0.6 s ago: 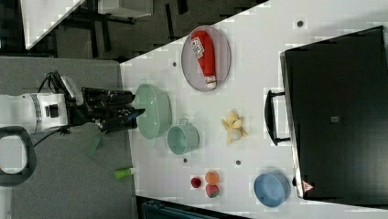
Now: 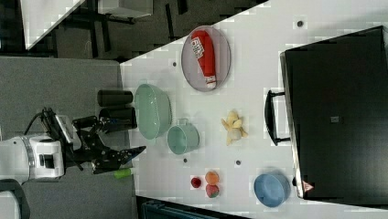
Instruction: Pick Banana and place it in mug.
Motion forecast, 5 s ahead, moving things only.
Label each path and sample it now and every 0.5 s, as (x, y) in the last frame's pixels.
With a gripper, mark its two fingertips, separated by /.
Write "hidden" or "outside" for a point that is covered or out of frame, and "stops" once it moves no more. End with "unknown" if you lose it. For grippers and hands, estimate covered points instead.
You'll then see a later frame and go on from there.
peeled toy banana: (234, 128) (234, 128) (234, 128) (235, 129) (236, 130) (218, 127) (196, 123) (157, 119) (157, 126) (161, 134) (166, 140)
black robot gripper: (145, 147)/(116, 122) (185, 136)/(162, 121) (218, 128)/(200, 120) (231, 128)/(216, 123) (243, 129)/(233, 125) (224, 125)/(216, 123) (200, 121)/(192, 121) (157, 119)/(150, 120) (157, 127)/(150, 127) (161, 135)/(154, 133) (166, 142)/(158, 139)

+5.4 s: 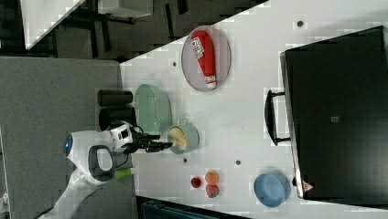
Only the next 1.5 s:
black robot gripper: (172, 145)/(160, 137) (158, 136)/(143, 127) (145, 138)/(131, 119) (136, 140)/(122, 114)

